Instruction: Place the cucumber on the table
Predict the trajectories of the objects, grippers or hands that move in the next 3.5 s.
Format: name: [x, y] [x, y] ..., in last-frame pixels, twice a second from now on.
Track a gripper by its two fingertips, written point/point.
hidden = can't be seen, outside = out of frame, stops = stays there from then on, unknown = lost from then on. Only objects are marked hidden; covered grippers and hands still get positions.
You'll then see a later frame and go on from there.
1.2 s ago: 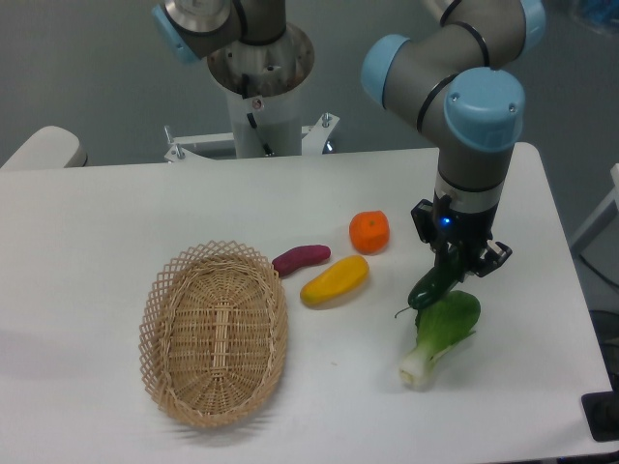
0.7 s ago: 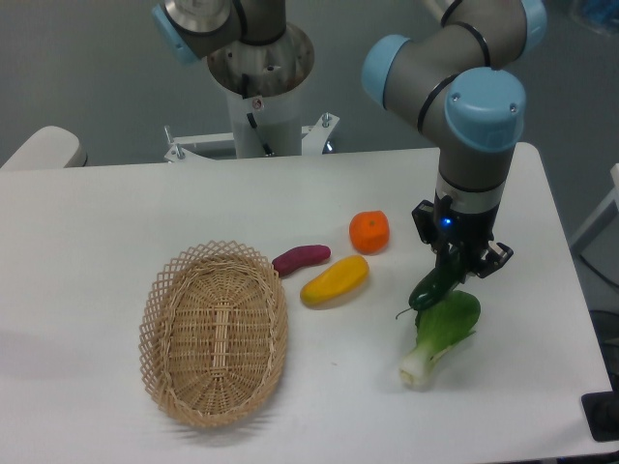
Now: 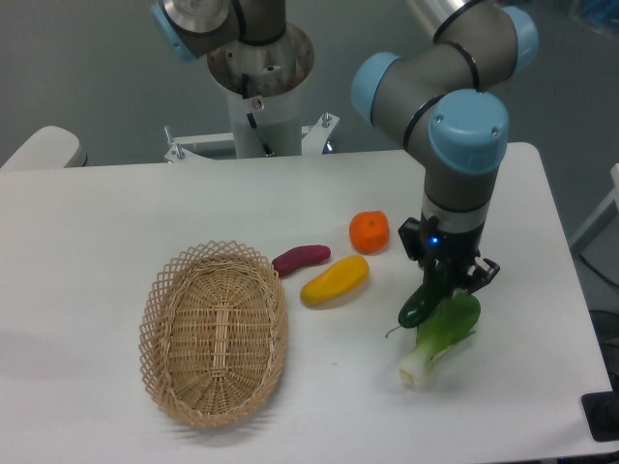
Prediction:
green cucumber: [427, 298] [414, 330] [390, 356] [367, 364] [358, 364] [362, 360] [367, 356] [369, 354]
gripper: [447, 289]/[437, 284] [431, 310]/[420, 306] [396, 349]/[384, 347] [378, 349]/[364, 346] [372, 352]/[353, 347] [399, 358]/[346, 344] [445, 367]/[384, 355] [503, 324]/[443, 298]

